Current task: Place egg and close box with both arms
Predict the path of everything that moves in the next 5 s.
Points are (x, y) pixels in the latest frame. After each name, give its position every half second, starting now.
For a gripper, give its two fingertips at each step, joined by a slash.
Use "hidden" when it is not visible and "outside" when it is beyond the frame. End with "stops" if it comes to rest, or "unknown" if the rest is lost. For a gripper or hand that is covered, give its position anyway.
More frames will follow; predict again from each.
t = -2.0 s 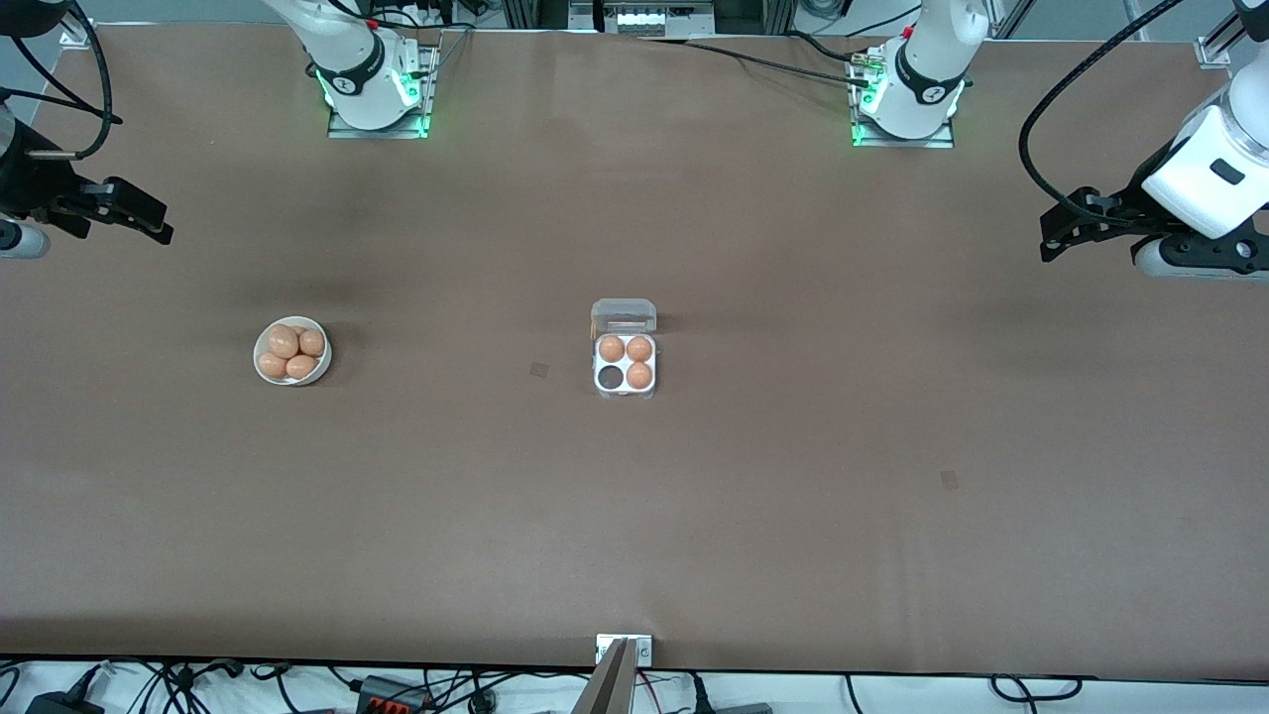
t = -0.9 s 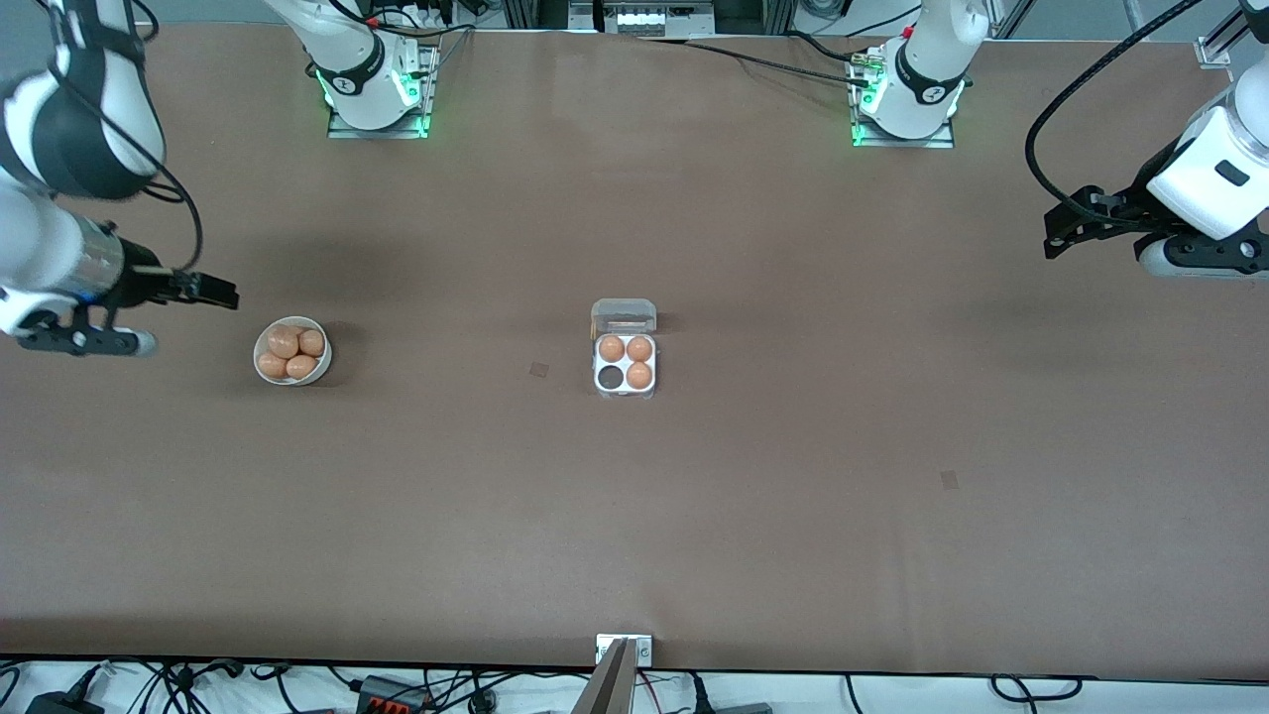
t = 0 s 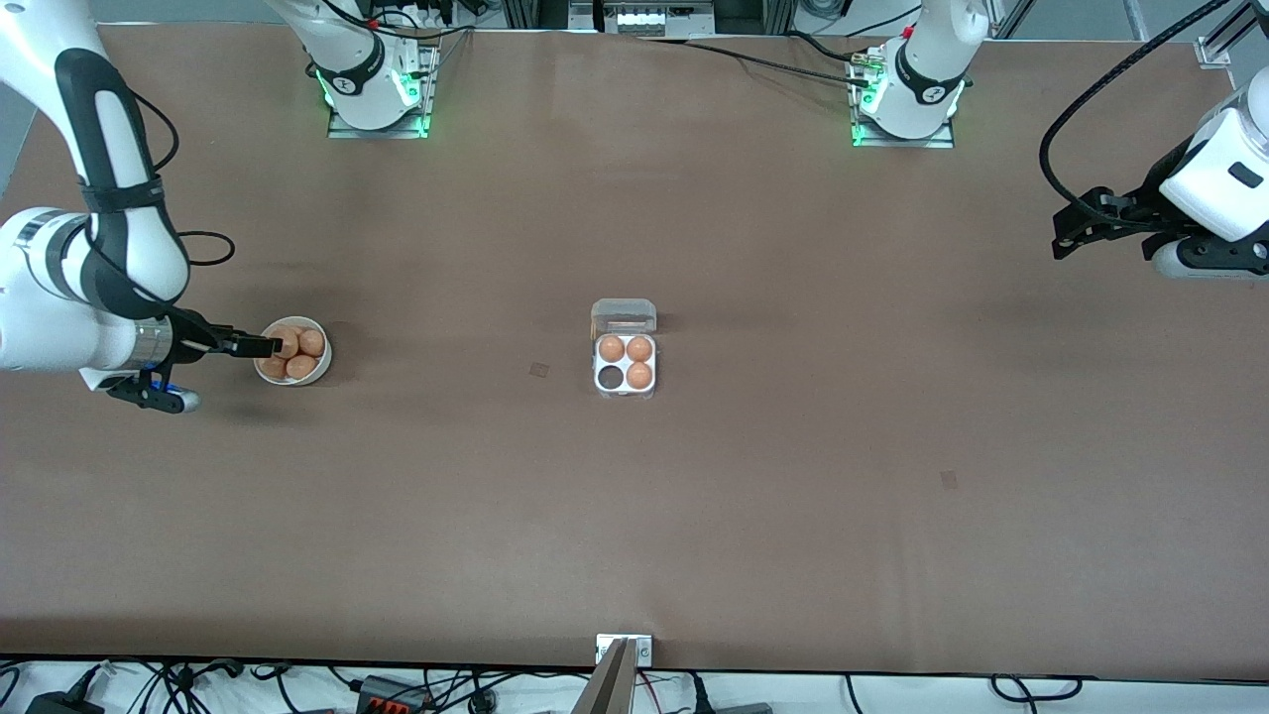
brown egg: (282, 341) (282, 341) (282, 341) (282, 341) (282, 341) (275, 341) (262, 339) (372, 351) (490, 356) (540, 375) (591, 371)
robot's right gripper: (230, 332)/(276, 344) (248, 326)/(291, 339) (257, 324)/(299, 337) (261, 324)/(296, 334) (263, 325)/(294, 334) (271, 328)/(293, 333) (255, 332)/(278, 337) (344, 347)/(371, 342) (473, 352)/(501, 342) (521, 370)/(548, 361) (568, 366)/(596, 359)

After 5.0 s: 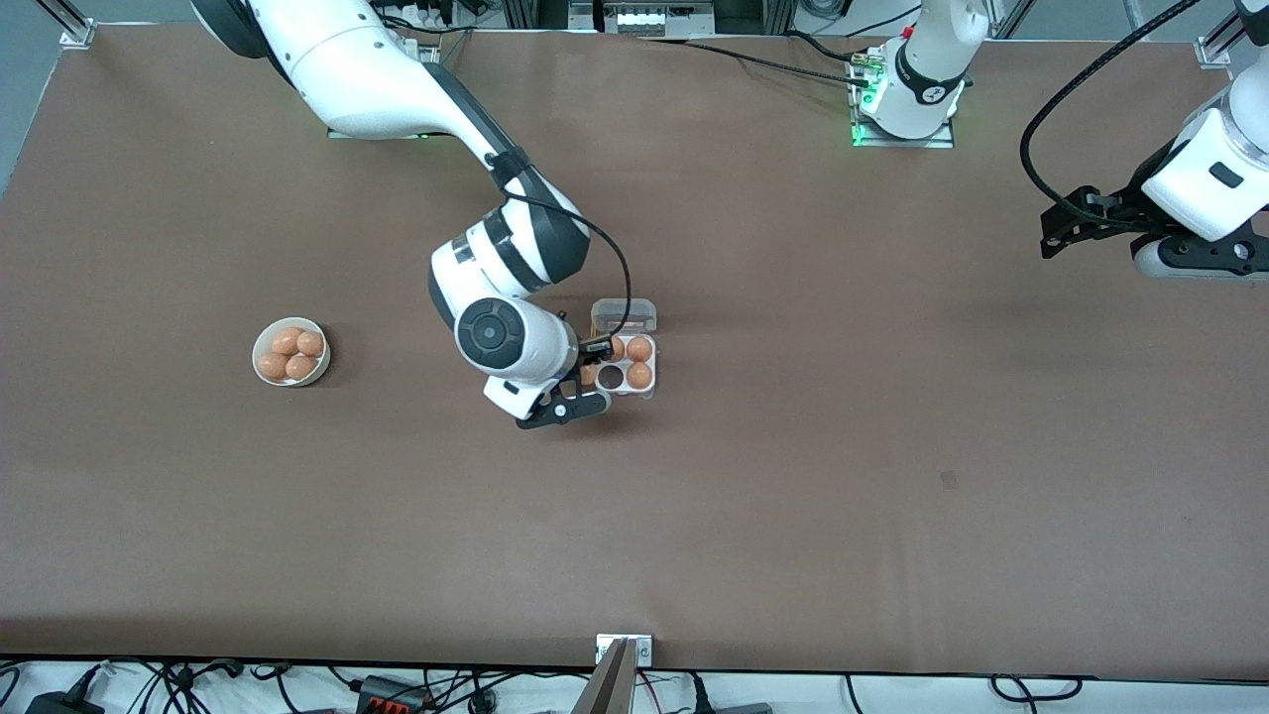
robot's left gripper: (1047, 256)/(1129, 259) (1047, 256)/(1129, 259) (1047, 256)/(1129, 259) (1045, 255)/(1128, 259) (1041, 255)/(1121, 258) (1029, 257)/(1098, 261) (1036, 243)/(1049, 244) (951, 210)/(959, 211) (796, 241)/(797, 241) (672, 231)/(672, 231) (639, 270)/(639, 270)
robot's right gripper: (566, 365)/(593, 359) (591, 366)/(617, 362) (586, 365)/(624, 360) (547, 357)/(605, 354) (370, 354)/(442, 357) (213, 365)/(286, 372) (66, 337)/(146, 343) (68, 297)/(149, 303) (90, 251)/(167, 255) stops

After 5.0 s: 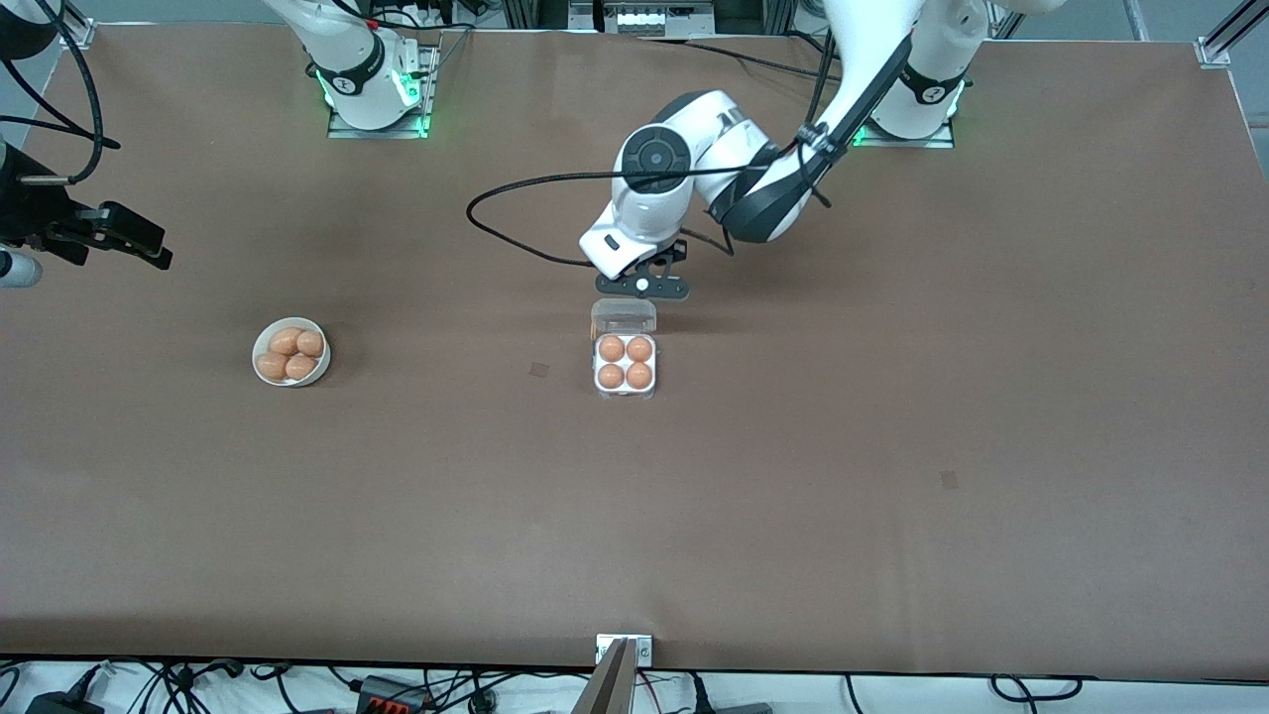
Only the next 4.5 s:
clear plastic egg box lid: (623, 315) (623, 329) (625, 357) stops
robot's left gripper: (638, 266)/(638, 266) (629, 314)/(630, 314) (631, 332)/(631, 332) (706, 295)/(707, 295) (831, 253)/(834, 253) (965, 264)/(1018, 268) (1033, 256)/(1113, 262) (1035, 246)/(1115, 255) stops

